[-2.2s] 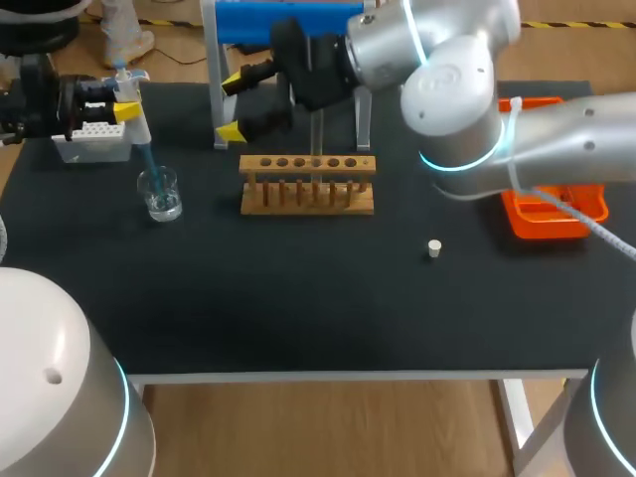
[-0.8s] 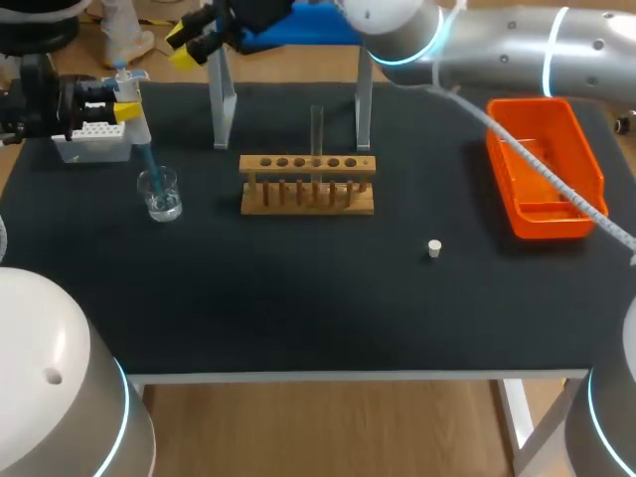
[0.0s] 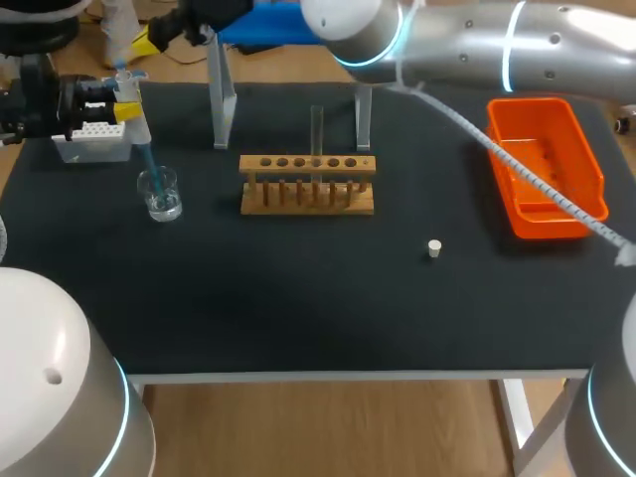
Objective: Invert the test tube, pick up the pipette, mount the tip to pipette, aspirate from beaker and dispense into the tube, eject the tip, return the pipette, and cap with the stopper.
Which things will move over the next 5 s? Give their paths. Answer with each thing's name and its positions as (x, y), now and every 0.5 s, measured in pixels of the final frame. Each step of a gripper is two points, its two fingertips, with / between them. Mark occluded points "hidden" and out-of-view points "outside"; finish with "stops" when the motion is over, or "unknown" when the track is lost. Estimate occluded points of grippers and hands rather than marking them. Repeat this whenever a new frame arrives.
robot's right gripper: (131, 52)/(131, 52) (118, 53)/(118, 53) (110, 57)/(110, 57) (110, 60)/(110, 59) (112, 64)/(112, 64) (115, 72)/(115, 72) (118, 77)/(118, 77) (112, 48)/(112, 42) (190, 52)/(184, 17) (290, 72)/(279, 36) (324, 125)/(313, 89)

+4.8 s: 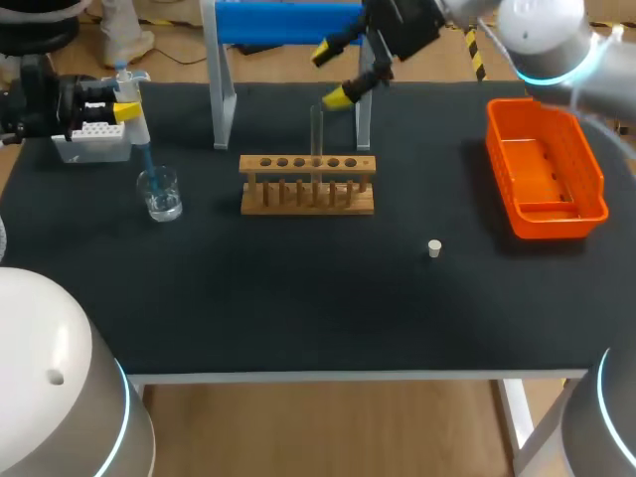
robot's right gripper: (321, 102)/(310, 67) (329, 143)/(319, 108) (339, 151)/(330, 116) (338, 151)/(330, 115) (338, 151)/(331, 115) (318, 153)/(310, 119) (312, 151)/(303, 119) (307, 153)/(298, 122) stops

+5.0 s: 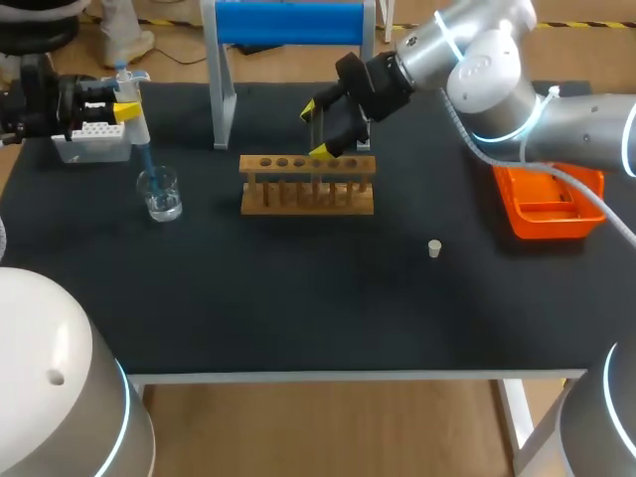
white pipette with blue tip: (135, 118) (135, 118) (135, 118) (135, 118) (135, 117) (136, 111) (139, 97) (142, 82) (167, 48) (220, 14) (280, 4)
robot's left gripper: (139, 95)/(139, 104) (139, 95)/(139, 104) (139, 95)/(139, 104) (139, 95)/(139, 104) (139, 95)/(139, 104) (140, 86)/(140, 96) (142, 70)/(142, 80) (148, 55)/(149, 65) (172, 14)/(173, 23) outside outside

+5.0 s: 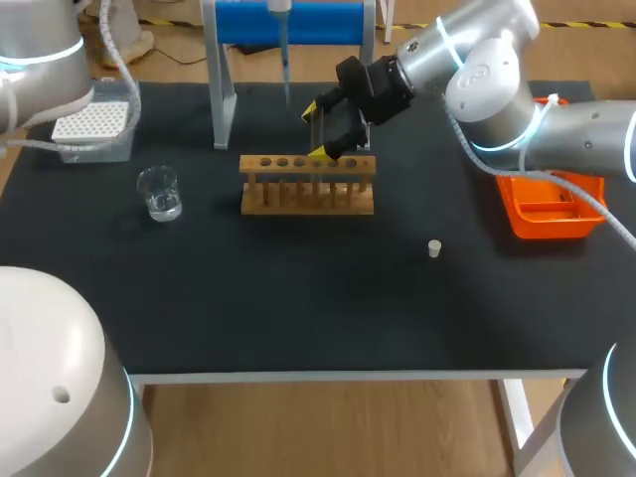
white pipette with blue tip: (280, 4) (300, 3) (306, 5) (306, 9) (304, 11) (301, 12) (302, 10) stops

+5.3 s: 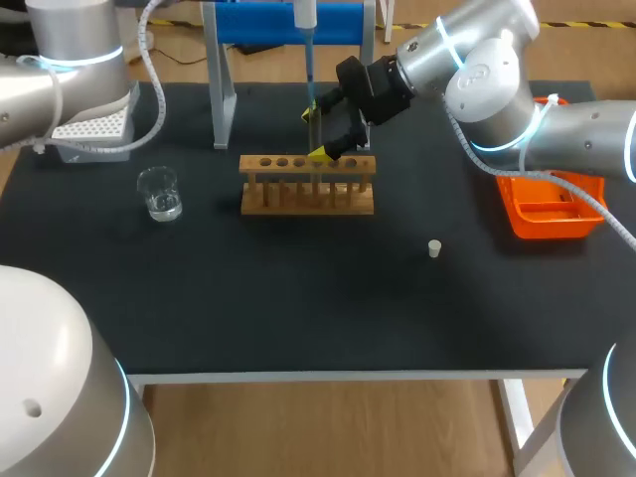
white pipette with blue tip: (305, 13) (307, 16) (305, 20) (305, 23) (305, 25) (306, 28) (307, 31) (309, 33) (310, 35) stops
robot's left gripper: outside outside outside outside outside outside outside/(316, 3) outside/(318, 5) outside/(320, 6) (323, 1)/(321, 10) (323, 3)/(321, 12)

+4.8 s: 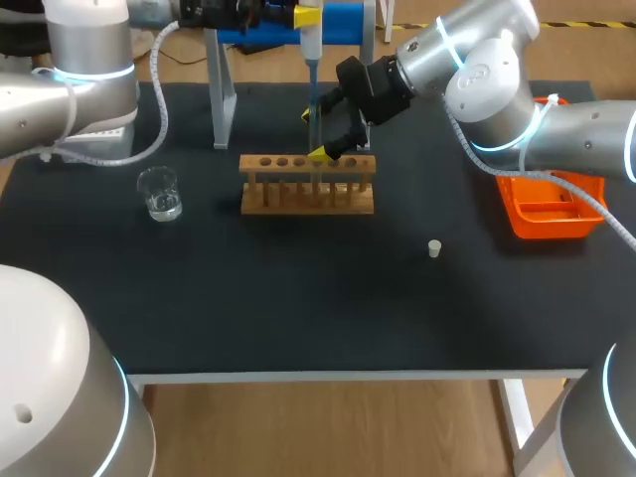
robot's right gripper: (308, 158)/(301, 123) (308, 158)/(301, 123) (308, 158)/(301, 123) (308, 158)/(301, 123) (308, 158)/(301, 123) (308, 158)/(301, 123) (336, 139)/(330, 102) (359, 98)/(358, 59) (379, 59)/(380, 18) (367, 2)/outside outside

